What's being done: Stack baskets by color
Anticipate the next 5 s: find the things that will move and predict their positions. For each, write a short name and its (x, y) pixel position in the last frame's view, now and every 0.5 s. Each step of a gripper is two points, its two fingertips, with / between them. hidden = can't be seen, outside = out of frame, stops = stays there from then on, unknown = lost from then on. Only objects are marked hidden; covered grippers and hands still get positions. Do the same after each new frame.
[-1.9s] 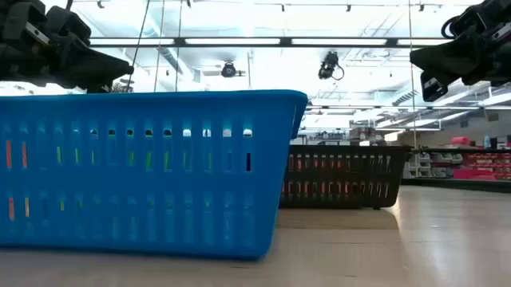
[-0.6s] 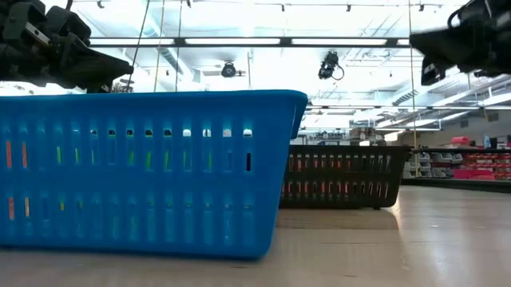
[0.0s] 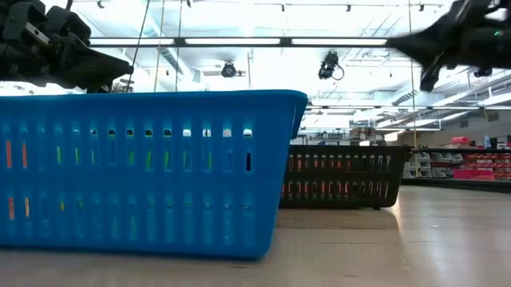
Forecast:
robot's right gripper: (384, 48)/(384, 48) (336, 83)/(336, 83) (353, 149)/(342, 147) (348, 179)/(337, 176) (345, 153)/(345, 153) (373, 169)/(373, 169) (378, 171)/(377, 171) (381, 171)/(377, 169) (382, 168)/(377, 165) (369, 132)/(367, 130) (363, 101)/(354, 107)

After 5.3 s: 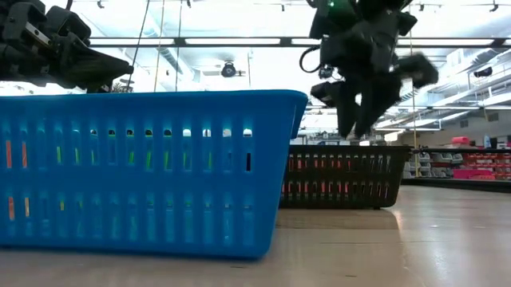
red slotted basket: (308, 176) (308, 176) (308, 176) (304, 153) (312, 145) (318, 159) (316, 175) stops
robot's right gripper: (356, 139)/(342, 140) (365, 156)/(343, 151) (352, 165)/(341, 163) (322, 135)/(321, 134) (325, 134)/(324, 134) (331, 155)/(331, 155) (333, 163)/(331, 160) (325, 132)/(327, 130) (362, 161)/(363, 161) (348, 165)/(348, 165) (327, 141)/(327, 141)

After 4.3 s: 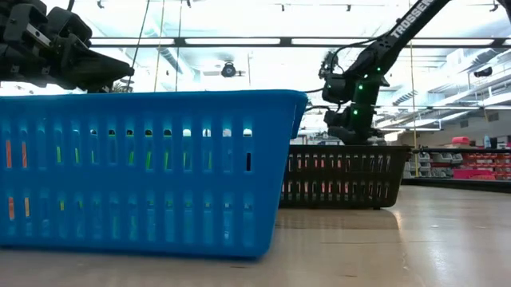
black slotted basket: (334, 177) (334, 177) (334, 177) (334, 177) (334, 177) (334, 177) (334, 177) (334, 177) (334, 177) (343, 177) (391, 178)
green slotted basket: (152, 179) (152, 179) (152, 179) (152, 179) (152, 179) (152, 179) (152, 179) (152, 179) (152, 179) (154, 176) (162, 164)
robot's right gripper: (350, 166)/(350, 166) (344, 152)/(344, 152) (319, 144)/(319, 144) (310, 162)/(310, 162) (296, 151)/(296, 151) (241, 95)/(241, 97) (210, 47)/(211, 53) (224, 86)/(215, 88) (223, 141)/(207, 137) (213, 142)/(191, 131) (207, 171)/(196, 164)

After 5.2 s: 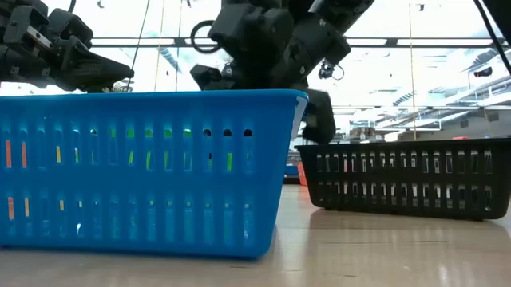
green slotted basket: (166, 159) (209, 122) (247, 121) (272, 166) (276, 173) stops
robot's right gripper: (200, 154)/(198, 153) (200, 42)/(200, 41) (249, 127)/(249, 127) (268, 169)/(268, 169) (271, 171)/(271, 169) (285, 140)/(287, 140) (359, 160)/(359, 160) (349, 170)/(349, 170) (344, 151)/(344, 151) (266, 104)/(266, 104) (242, 109)/(239, 112)

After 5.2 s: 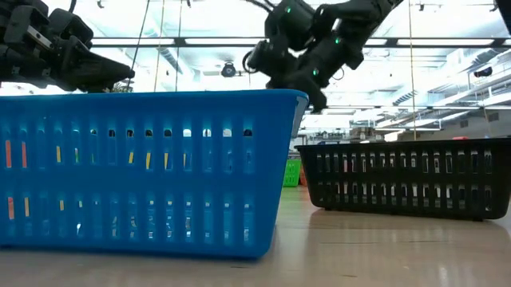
red slotted basket: (324, 175) (324, 175) (324, 175) (324, 175) (324, 175) (324, 175) (335, 175) stops
green slotted basket: (275, 173) (275, 173) (275, 173) (275, 173) (275, 173) (275, 173) (294, 171) stops
robot's right gripper: (247, 141)/(242, 140) (250, 158)/(247, 156) (249, 166)/(246, 164) (230, 119)/(230, 119) (214, 122)/(214, 122) (227, 157)/(228, 157) (239, 168)/(240, 168) (239, 148)/(241, 145) (322, 136)/(320, 139) (393, 171)/(393, 171) (380, 174)/(380, 173)

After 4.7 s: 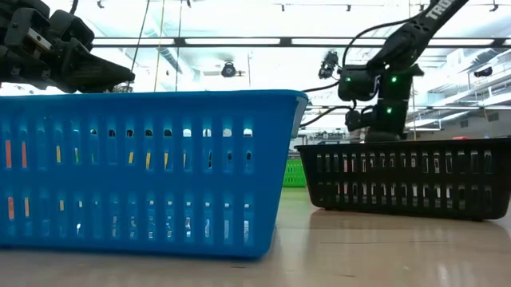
yellow slotted basket: (150, 171) (150, 171) (150, 171) (150, 171) (150, 171) (157, 160) (170, 149) (188, 166) (190, 168) (194, 171) (194, 172)
robot's right gripper: (382, 175)/(382, 175) (374, 163)/(375, 163) (255, 72)/(254, 73) (180, 110)/(180, 113) (167, 167)/(168, 163) (169, 146)/(169, 146) (187, 144)/(187, 144) (192, 147)/(192, 147) (198, 150)/(198, 150) (203, 153)/(204, 152) (191, 143)/(194, 143)

